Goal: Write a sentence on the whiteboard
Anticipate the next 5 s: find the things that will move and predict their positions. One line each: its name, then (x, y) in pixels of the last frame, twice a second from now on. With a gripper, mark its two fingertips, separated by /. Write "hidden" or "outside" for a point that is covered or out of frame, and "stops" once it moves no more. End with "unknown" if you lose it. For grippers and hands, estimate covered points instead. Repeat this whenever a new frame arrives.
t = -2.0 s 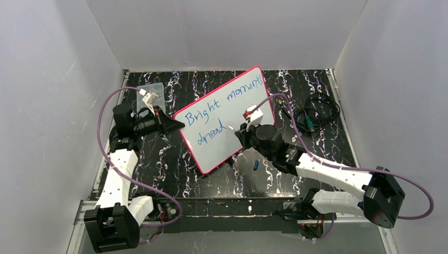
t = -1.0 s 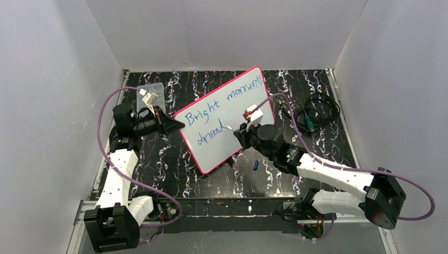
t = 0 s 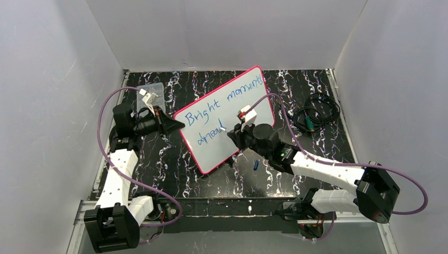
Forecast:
white marker pen: (230, 133) (230, 133) (230, 135) (234, 133) (244, 133) (250, 137) (254, 143) (256, 152) (253, 163) (253, 163) (253, 155)
robot's left gripper: (184, 124)/(185, 124) (184, 124)/(185, 124) (184, 124)/(185, 124) (184, 123)/(185, 124) (175, 122)/(186, 128) (161, 114)/(178, 121) (192, 113)/(204, 123) (234, 142)/(240, 156) (243, 165)/(244, 178) (245, 174)/(246, 176) (247, 171)/(248, 173)
robot's right gripper: (228, 132)/(230, 131) (228, 132)/(229, 132) (228, 134)/(229, 133) (232, 133)/(234, 132) (243, 133)/(244, 132) (251, 134)/(252, 133) (260, 142)/(262, 141) (254, 155)/(255, 155) (249, 165)/(250, 165) (248, 165)/(249, 164) (246, 163)/(250, 161)

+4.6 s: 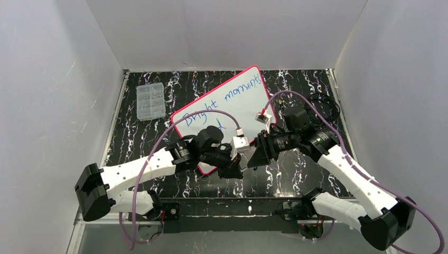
white marker pen: (253, 163) (253, 154) (253, 152) (270, 136) (290, 131) (298, 134) (296, 134) (289, 137) (269, 144) (261, 152) (259, 154)
blue marker cap: (256, 165) (256, 165) (256, 165) (256, 165) hidden hidden hidden hidden (245, 168) (248, 167) (250, 168)
robot's left gripper: (243, 176)/(243, 177) (248, 171)/(249, 172) (250, 170)/(250, 171) (245, 162)/(254, 167) (252, 164)/(264, 170) (250, 167)/(258, 172) (253, 165)/(257, 168) (251, 165)/(253, 166) (242, 170)/(243, 171) (247, 169)/(248, 170) (249, 170)/(250, 171)
robot's right gripper: (247, 165)/(250, 162) (247, 159)/(250, 157) (249, 151)/(249, 151) (272, 128)/(272, 128) (293, 126)/(293, 126) (300, 123)/(300, 124) (299, 125)/(299, 125) (293, 129)/(294, 129) (269, 136)/(270, 136) (262, 143)/(262, 143) (262, 143)/(262, 143)

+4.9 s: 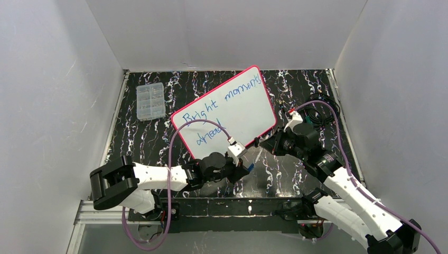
white marker pen: (260, 154) (259, 154) (258, 155) (257, 156) (257, 156) (257, 156) (257, 156) (257, 155) (256, 155) (259, 162) (266, 169)
blue marker cap: (250, 168) (250, 168) (250, 168) (251, 168) (251, 167) (251, 167) (251, 166) (251, 166) (250, 165) (253, 172) (260, 180)
robot's left gripper: (248, 170)/(249, 171) (249, 171)/(250, 172) (249, 171)/(250, 172) (249, 170)/(250, 171) (248, 170)/(249, 171) (250, 168)/(251, 169) (249, 167)/(250, 168) (249, 167)/(250, 168) (248, 166)/(249, 167) (247, 165)/(248, 166) (243, 138)/(256, 148)
robot's right gripper: (262, 143)/(262, 143) (262, 143)/(262, 144) (260, 145)/(260, 145) (258, 147)/(258, 147) (257, 149)/(257, 149) (257, 150)/(258, 150) (257, 150)/(258, 150) (258, 150)/(258, 150) (256, 151)/(256, 151) (256, 150)/(257, 150) (264, 161)/(266, 161)

